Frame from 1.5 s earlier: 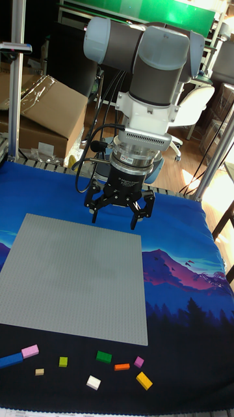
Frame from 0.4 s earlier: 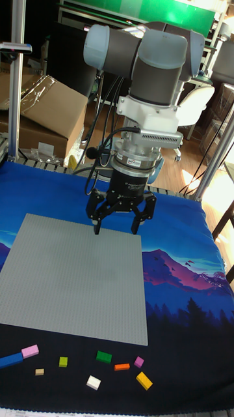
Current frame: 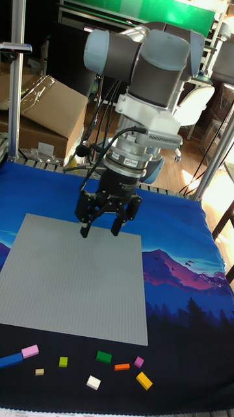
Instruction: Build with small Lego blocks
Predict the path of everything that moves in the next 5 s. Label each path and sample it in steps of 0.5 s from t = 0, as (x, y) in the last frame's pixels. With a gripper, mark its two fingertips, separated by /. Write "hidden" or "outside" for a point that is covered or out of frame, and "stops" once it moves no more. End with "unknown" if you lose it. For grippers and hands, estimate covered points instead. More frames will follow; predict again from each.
black two-finger gripper: (84, 237)/(115, 235) (77, 242)/(108, 237) (69, 247)/(101, 239) (68, 249)/(100, 240) (71, 252)/(103, 240) (60, 258)/(87, 237) (54, 273)/(78, 249) (52, 281)/(78, 258) (47, 287)/(72, 264) (37, 290)/(58, 265) (22, 295)/(38, 269)

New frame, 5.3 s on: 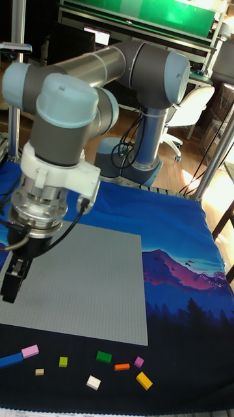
black two-finger gripper: (8, 301)/(23, 273) (8, 317)/(22, 287) (12, 329)/(24, 298) (18, 333)/(29, 302) (19, 333)/(30, 302) (19, 333)/(31, 303) (18, 332)/(32, 304) (14, 331)/(31, 306) (7, 332)/(26, 307) (6, 338)/(22, 312) (4, 343)/(19, 316)

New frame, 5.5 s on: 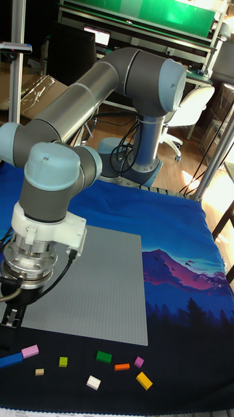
long blue Lego brick: (10, 361) (10, 361) (10, 361) (10, 361) (10, 361) (10, 361) (10, 359) (10, 357) (10, 355) (10, 353) (10, 349)
light pink Lego brick: (30, 351) (30, 351) (30, 351) (30, 351) (30, 351) (30, 351) (30, 352) (31, 353) (31, 354) (31, 355) (31, 357)
black two-finger gripper: (3, 349)/(15, 320) (8, 353)/(18, 323) (14, 357)/(22, 328) (15, 361)/(22, 332) (12, 364)/(19, 336) (9, 368)/(15, 340) (7, 367)/(13, 343) (8, 365)/(12, 347) (8, 362)/(11, 350) (8, 358)/(10, 349) (7, 354)/(9, 346)

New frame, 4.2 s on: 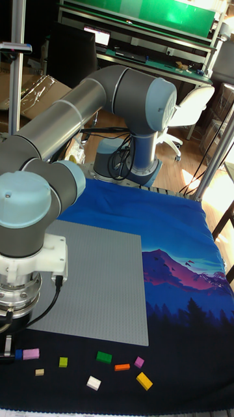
long blue Lego brick: (10, 355) (10, 351) (10, 348) (9, 348) (9, 348) (9, 349) (9, 349) (9, 349) (9, 349) (10, 345) (11, 339)
black two-finger gripper: (8, 361)/(10, 351) (8, 357)/(9, 348) (7, 353)/(9, 345) (6, 353)/(8, 345) (6, 353)/(8, 345) (7, 354)/(8, 345) (7, 354)/(9, 346) (7, 354)/(9, 346) (7, 354)/(8, 346) (7, 350)/(9, 342) (7, 344)/(10, 336)

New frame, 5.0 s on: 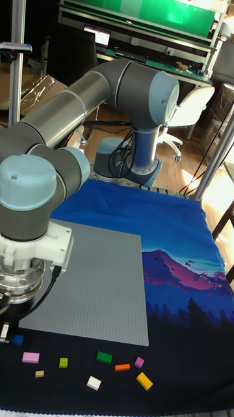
long blue Lego brick: (11, 339) (14, 334) (17, 328) (19, 324) (19, 325) (18, 325) (16, 311) (16, 311) (16, 310) stops
black two-finger gripper: (7, 344)/(10, 336) (10, 338)/(12, 330) (13, 332)/(15, 324) (15, 328)/(17, 321) (15, 329)/(17, 321) (15, 330)/(17, 322) (13, 316)/(15, 308) (13, 315)/(15, 308) stops

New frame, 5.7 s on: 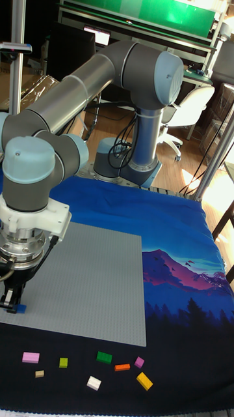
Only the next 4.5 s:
black two-finger gripper: (11, 313)/(14, 305) (11, 313)/(15, 303) (11, 313)/(16, 301) (11, 313)/(16, 300) (11, 311)/(14, 302) (10, 311)/(13, 303) (10, 312)/(12, 304) (9, 313)/(12, 304) (9, 317)/(15, 303) (8, 319)/(16, 302)

